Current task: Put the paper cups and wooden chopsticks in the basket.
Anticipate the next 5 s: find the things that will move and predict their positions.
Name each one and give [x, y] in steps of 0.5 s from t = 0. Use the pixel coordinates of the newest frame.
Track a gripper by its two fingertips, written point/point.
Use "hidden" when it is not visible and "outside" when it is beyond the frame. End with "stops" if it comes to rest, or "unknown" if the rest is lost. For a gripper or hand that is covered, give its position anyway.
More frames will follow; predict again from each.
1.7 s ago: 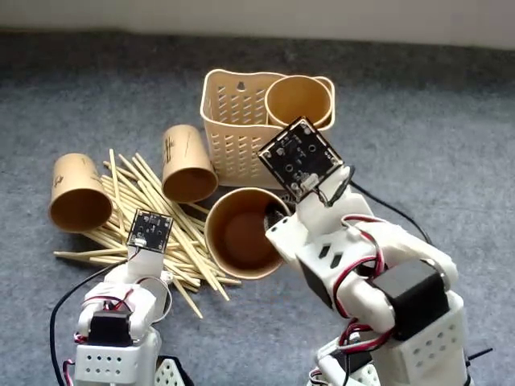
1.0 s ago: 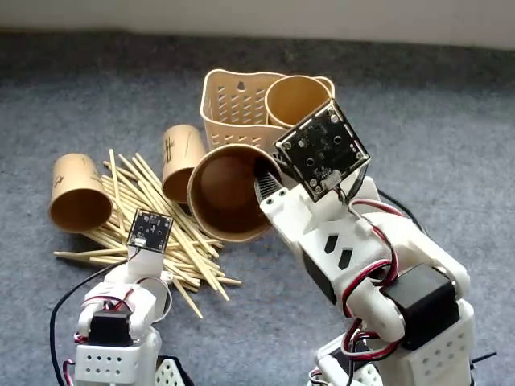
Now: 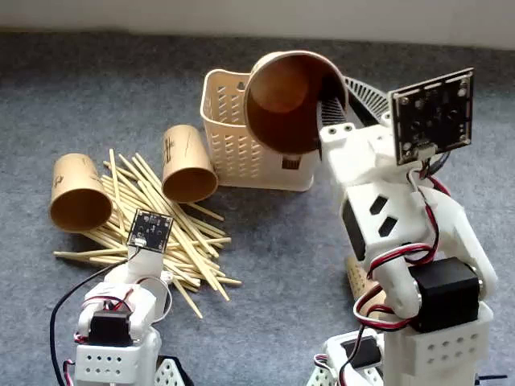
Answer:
brown paper cup: [288, 94] [293, 92] [302, 96] [304, 99] [303, 99] [303, 98] [303, 98] [303, 97] [305, 98] [306, 99] [326, 88]
right gripper: [326, 79]/[333, 76] [326, 80]/[333, 78] [333, 85]/[340, 83] [339, 86]/[368, 83] [315, 76]/[348, 69] [306, 77]/[333, 71] [301, 82]/[322, 77] [297, 86]/[312, 82] [317, 108]/[330, 106] [331, 118]/[341, 117] [332, 126]/[340, 127]

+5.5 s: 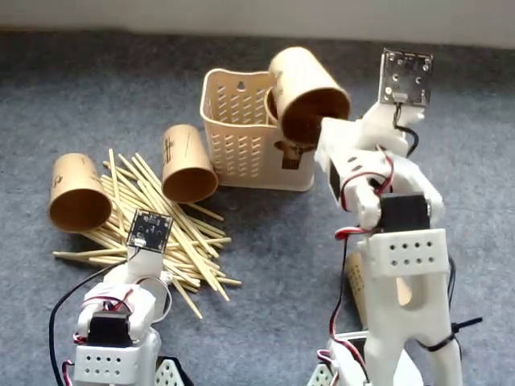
brown paper cup: [306, 93] [302, 95] [286, 103] [284, 114] [286, 105] [293, 106] [299, 107] [298, 111] [297, 114] stops
right gripper: [328, 123]/[336, 123] [311, 115]/[333, 113] [307, 119]/[315, 117] [314, 125]/[321, 122] [317, 117]/[324, 115] [320, 115]/[328, 114] [323, 113]/[331, 113] [317, 100]/[327, 99] [314, 95]/[327, 95] [327, 127]/[340, 127] [341, 164]/[353, 164]

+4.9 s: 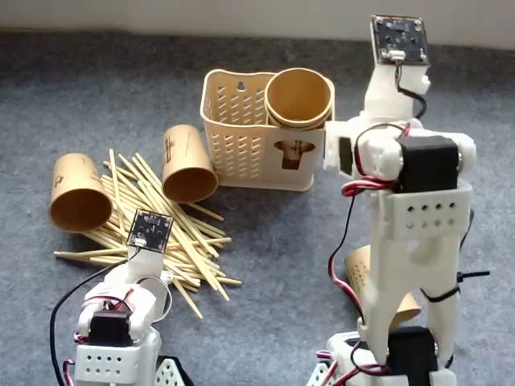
brown paper cup: [380, 288] [380, 288] [380, 288] [380, 288] [380, 288] [378, 287] [374, 285] [371, 280] [368, 275] [371, 270] [381, 265]
right gripper: [339, 154]/[351, 154] [355, 213]/[367, 215] [371, 255]/[384, 259] [385, 287]/[399, 295] [396, 295]/[412, 305] [391, 292]/[411, 303] [382, 291]/[404, 300] [383, 290]/[405, 299] [383, 288]/[407, 298] [382, 285]/[405, 293] [377, 280]/[402, 286]

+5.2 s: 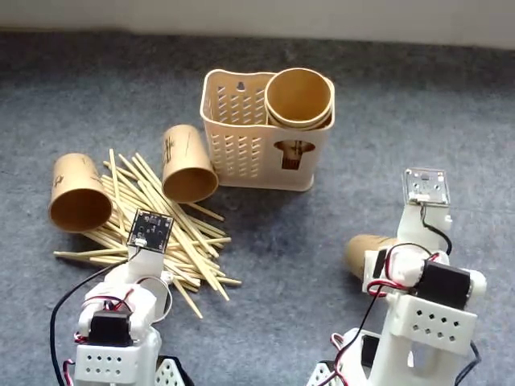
brown paper cup: [384, 263] [377, 263] [375, 262] [374, 262] [382, 213] [366, 165] [344, 121] [323, 96] [315, 92] [308, 87] [308, 87]
right gripper: [376, 278]/[401, 283] [366, 276]/[392, 278] [360, 273]/[384, 273] [360, 273]/[372, 273] [364, 227]/[373, 226] [345, 182]/[356, 182] [322, 140]/[333, 142] [305, 116]/[315, 118] [292, 121]/[307, 117] [274, 113]/[299, 100] [266, 100]/[291, 85]

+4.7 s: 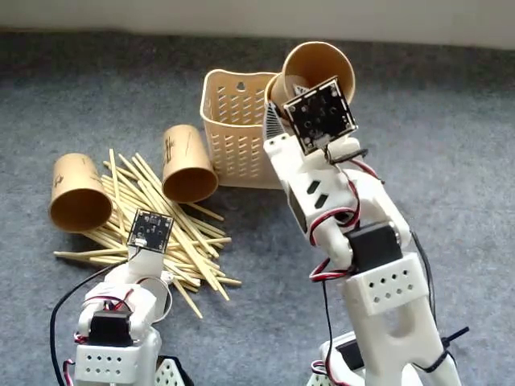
brown paper cup: [308, 87] [308, 87] [298, 96] [297, 101] [297, 105] [297, 109] [298, 124] [297, 117] stops
right gripper: [270, 102]/[295, 86] [264, 99]/[289, 84] [260, 97]/[270, 92] [259, 97]/[269, 92] [259, 96]/[269, 91] [258, 96]/[269, 91] [263, 123]/[272, 118] [254, 108]/[275, 97] [273, 103]/[287, 97] [290, 104]/[296, 103] [292, 102]/[297, 102]

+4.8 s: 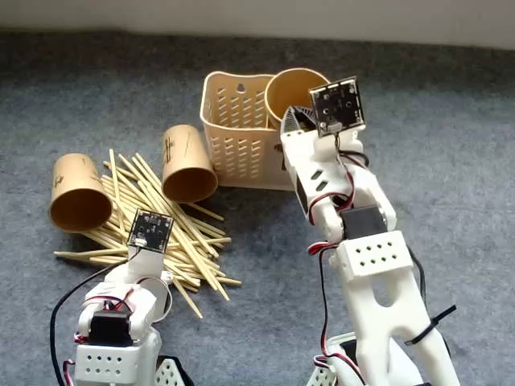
left gripper: [138, 267]/[145, 268] [138, 267]/[145, 268] [138, 267]/[145, 268] [138, 267]/[145, 268] [138, 267]/[145, 268] [138, 267]/[145, 268] [135, 266]/[141, 267] [126, 264]/[133, 266] [114, 244]/[120, 247] [112, 222]/[118, 224] [127, 204]/[134, 207]
right gripper: [290, 107]/[295, 106] [295, 96]/[300, 95] [311, 143]/[316, 142] [309, 175]/[314, 174] [303, 184]/[308, 183] [298, 192]/[304, 190] [303, 200]/[307, 199] stops

